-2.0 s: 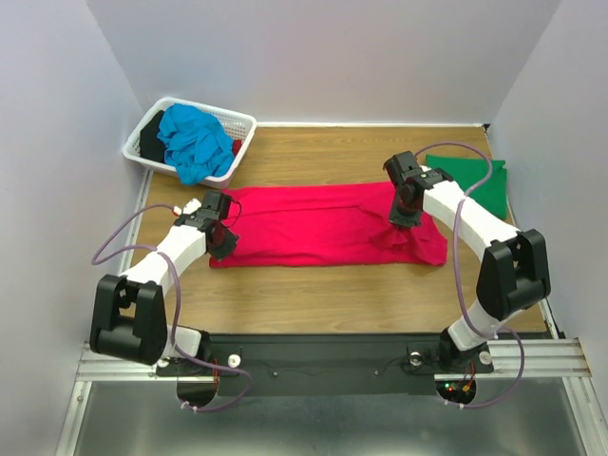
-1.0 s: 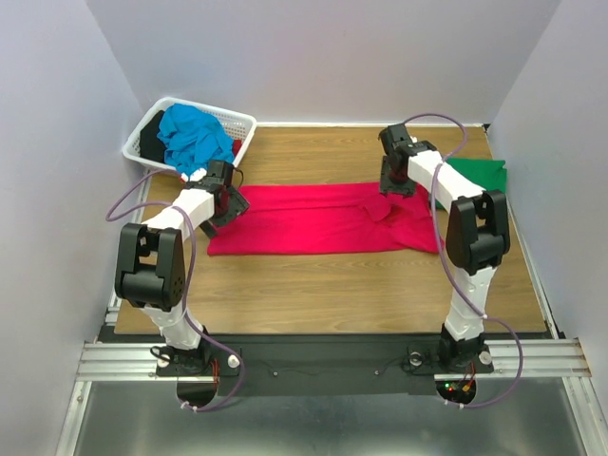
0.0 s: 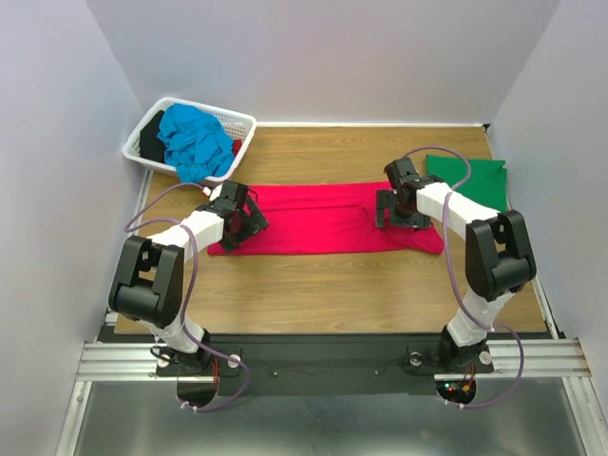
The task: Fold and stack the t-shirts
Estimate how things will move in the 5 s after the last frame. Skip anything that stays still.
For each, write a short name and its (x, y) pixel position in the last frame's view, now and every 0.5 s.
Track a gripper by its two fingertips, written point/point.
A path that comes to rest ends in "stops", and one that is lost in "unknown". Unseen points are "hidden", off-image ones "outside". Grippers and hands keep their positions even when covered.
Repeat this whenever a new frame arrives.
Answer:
bright pink-red t-shirt: (325, 219) (324, 219) (321, 219) (321, 219) (321, 219) (318, 219) (317, 219) (315, 219) (306, 215) (310, 224) (320, 225)
robot's left gripper: (239, 245)/(264, 228) (236, 243)/(260, 226) (229, 243)/(253, 225) (227, 244)/(252, 227) (226, 245)/(250, 227) (222, 248)/(247, 230) (217, 248)/(243, 230) (223, 244)/(248, 227) (263, 269)/(288, 254) (316, 306)/(340, 289) (357, 310)/(384, 297)
robot's right gripper: (385, 228)/(416, 229) (391, 195)/(421, 197) (398, 171)/(427, 165) (393, 174)/(424, 165) (392, 213)/(420, 201) (403, 189)/(433, 182) (395, 180)/(426, 182) (357, 225)/(385, 232) (350, 190)/(377, 189) (326, 161)/(350, 157) (318, 153)/(340, 151)

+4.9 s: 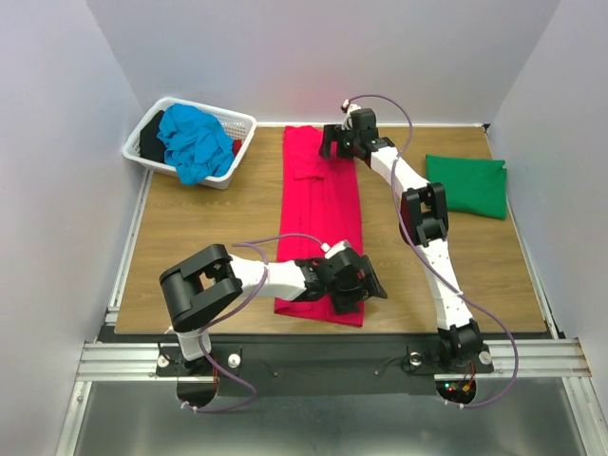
bright pink-red t-shirt: (320, 225) (320, 225) (320, 225) (320, 225) (320, 225) (320, 225) (320, 225) (320, 211) (321, 194) (321, 187) (322, 184)
robot's left gripper: (359, 309)/(386, 296) (345, 293)/(377, 286) (256, 298)/(287, 284) (268, 304)/(290, 293) (277, 306)/(284, 302) (280, 311)/(282, 309) (283, 311)/(283, 311) (290, 290)/(290, 290) (293, 224)/(293, 224) (290, 192)/(290, 192) (292, 184)/(292, 184)
robot's right gripper: (318, 153)/(340, 151) (321, 153)/(344, 152) (351, 192)/(377, 197) (360, 257)/(384, 264) (358, 293)/(379, 304) (350, 308)/(370, 318) (359, 315)/(361, 316) (350, 277)/(350, 277) (353, 217)/(353, 217) (356, 189)/(356, 189) (357, 183)/(357, 183)

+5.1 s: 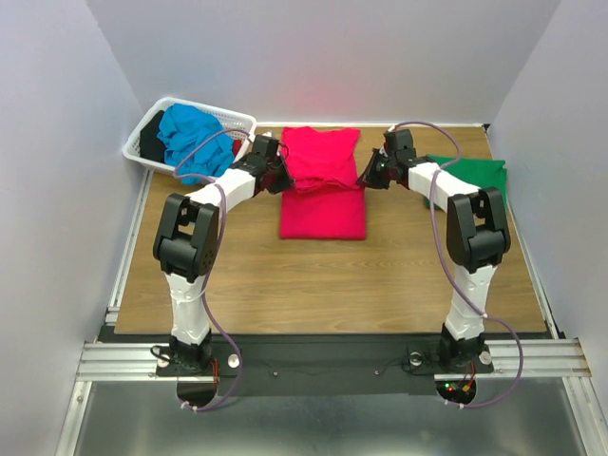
bright pink-red t-shirt: (322, 183) (322, 183) (322, 183) (322, 183) (322, 183) (322, 183) (322, 191) (324, 231) (321, 230) (321, 222) (320, 218)
robot's left gripper: (293, 185)/(293, 185) (290, 185)/(290, 185) (276, 187)/(299, 174) (266, 227)/(291, 214) (281, 241)/(292, 234) (289, 235)/(291, 233) (289, 241)/(289, 241) (303, 297)/(303, 297) (297, 267)/(297, 267) (278, 230)/(278, 230) (270, 209)/(270, 209)
robot's right gripper: (357, 182)/(357, 182) (353, 182)/(353, 182) (341, 170)/(361, 180) (352, 213)/(374, 223) (354, 226)/(368, 235) (354, 230)/(362, 235) (358, 241)/(358, 241) (380, 278)/(380, 278) (383, 235)/(383, 235) (367, 193)/(367, 193) (354, 175)/(354, 175)

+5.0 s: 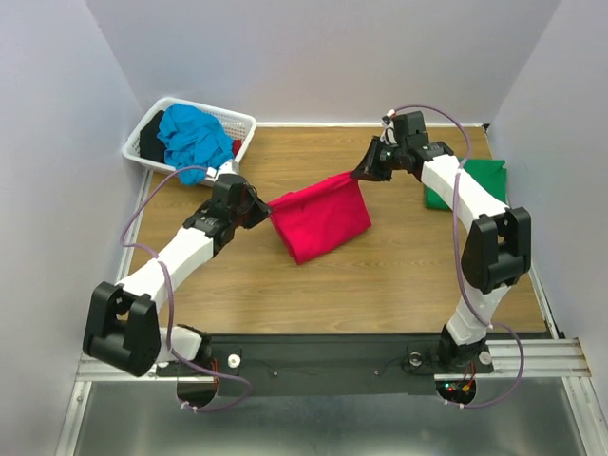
bright pink-red t-shirt: (320, 218) (315, 218) (315, 218) (315, 218) (318, 216) (323, 214) (371, 191) (408, 175) (435, 163) (447, 160) (452, 164)
robot's left gripper: (270, 209)/(270, 209) (263, 210)/(272, 204) (251, 199)/(275, 184) (259, 218)/(272, 210) (266, 214)/(273, 210) (257, 212)/(280, 199) (242, 213)/(267, 200) (226, 220)/(253, 205) (223, 225)/(250, 209) stops
robot's right gripper: (354, 175)/(354, 175) (338, 172)/(355, 179) (339, 182)/(362, 183) (335, 197)/(355, 196) (337, 204)/(348, 203) (346, 205)/(349, 205) (396, 175)/(399, 176) (435, 147)/(438, 148) (446, 134)/(450, 134) (464, 129)/(467, 129) (474, 137)/(477, 138)

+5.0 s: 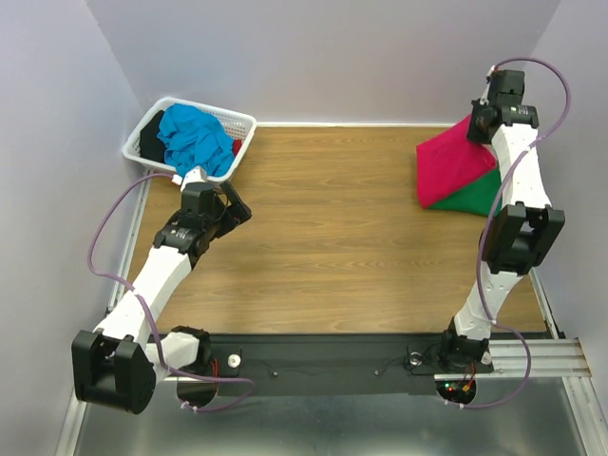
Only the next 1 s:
bright pink-red t-shirt: (452, 164) (462, 173) (463, 178)
robot's right gripper: (474, 137)/(477, 138) (493, 156)/(497, 156) (486, 163)/(518, 169)

